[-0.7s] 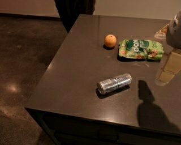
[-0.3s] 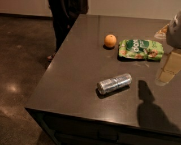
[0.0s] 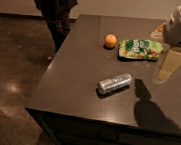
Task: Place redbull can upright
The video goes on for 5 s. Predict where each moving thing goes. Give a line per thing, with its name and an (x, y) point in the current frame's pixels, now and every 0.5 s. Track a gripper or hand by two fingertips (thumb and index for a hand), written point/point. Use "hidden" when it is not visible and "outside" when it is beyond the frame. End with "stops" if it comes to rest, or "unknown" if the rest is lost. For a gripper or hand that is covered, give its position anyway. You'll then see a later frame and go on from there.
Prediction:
silver Red Bull can: (115, 84) (115, 84) (115, 84) (115, 84) (115, 84) (115, 84) (114, 82) (114, 79) (114, 75) (113, 71) (110, 69)
robot gripper with beige fingers: (158, 83)/(152, 36) (146, 84)/(133, 38) (136, 89)/(116, 46) (130, 97)/(105, 57) (125, 103)/(97, 65) (120, 105)/(94, 71) (113, 98)/(97, 75) (108, 90)/(100, 75) (107, 86)/(99, 70) (105, 81)/(99, 64) (101, 76)/(98, 60)
human hand on the right: outside outside (47, 25)/(46, 29) (45, 28)/(43, 31) (44, 28)/(42, 30) (45, 27)/(43, 29) (46, 27)/(44, 29) (46, 27)/(44, 29) (46, 26)/(43, 28) outside outside

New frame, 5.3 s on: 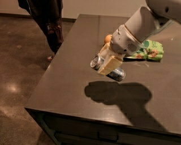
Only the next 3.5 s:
silver Red Bull can: (108, 69) (106, 67) (105, 64) (105, 63) (104, 64) (103, 65) (102, 65) (102, 66)
robot gripper with beige fingers: (98, 73)/(96, 58) (96, 68)/(97, 54) (96, 63)/(99, 51) (96, 60)/(100, 49) (96, 61)/(100, 50) (96, 62)/(100, 52) (96, 63)/(100, 53) (96, 65)/(100, 54)
human hand on the right: (60, 27)/(57, 29) (56, 26)/(54, 29) (54, 23)/(52, 26) (52, 20)/(50, 23) (55, 20)/(54, 23) (51, 27)/(50, 31) (53, 27)/(51, 30) (46, 24)/(45, 28)

